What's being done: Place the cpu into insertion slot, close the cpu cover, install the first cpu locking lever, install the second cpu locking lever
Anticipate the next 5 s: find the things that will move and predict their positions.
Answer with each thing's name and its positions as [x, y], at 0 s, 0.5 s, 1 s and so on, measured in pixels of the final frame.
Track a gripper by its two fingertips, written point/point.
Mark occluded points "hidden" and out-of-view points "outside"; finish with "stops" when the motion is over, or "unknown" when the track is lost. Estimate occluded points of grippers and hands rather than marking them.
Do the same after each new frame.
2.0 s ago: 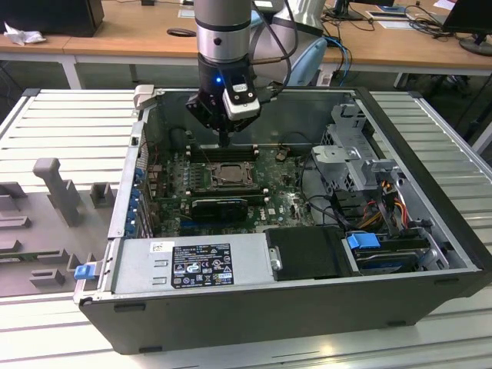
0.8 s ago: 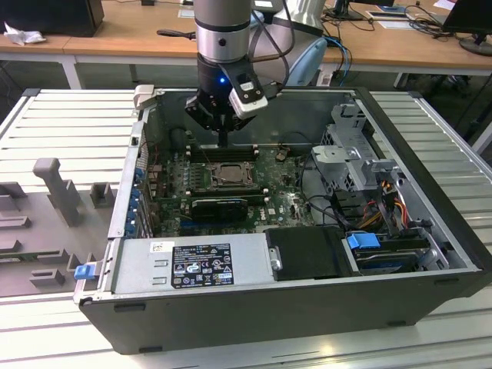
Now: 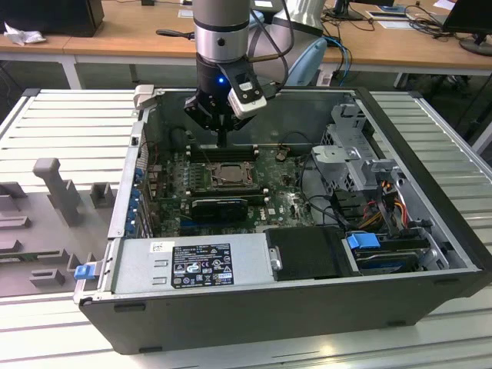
gripper: [222, 154]/[222, 154] [221, 154]/[221, 154] [220, 154]/[220, 154] [219, 154]/[219, 154] [214, 155]/[213, 155] [208, 157]/[208, 157] [207, 157]/[207, 157] [204, 157]/[204, 157] [194, 159]/[193, 159] [189, 159]/[189, 159] [192, 154]/[192, 154]

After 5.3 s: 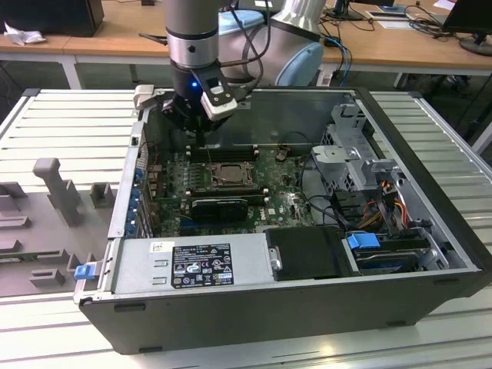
thin metal cpu locking lever: [208, 151] [220, 154] [227, 156] [227, 156] [227, 156] [227, 157] [228, 158] stops
gripper: [201, 153]/[200, 153] [216, 154]/[215, 154] [226, 154]/[225, 154] [226, 157]/[226, 157] [230, 159]/[230, 159] [232, 159]/[231, 159] [234, 160]/[234, 160] [236, 162]/[236, 162] [237, 164]/[237, 164] stops

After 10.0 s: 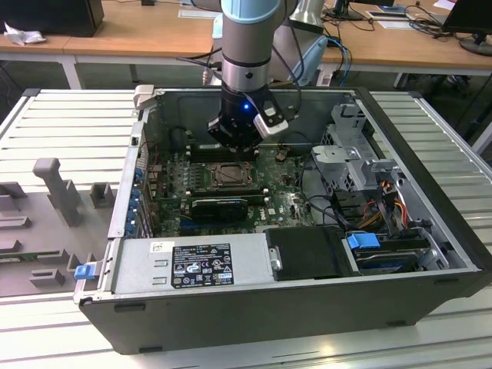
gripper: [239, 167]/[238, 167] [239, 167]/[238, 167] [239, 167]/[239, 167] [239, 164]/[239, 164] [240, 166]/[240, 166] [241, 175]/[241, 175] [242, 184]/[241, 184] [239, 187]/[239, 187] [230, 189]/[229, 189] [226, 192]/[225, 192] [224, 195]/[224, 195]

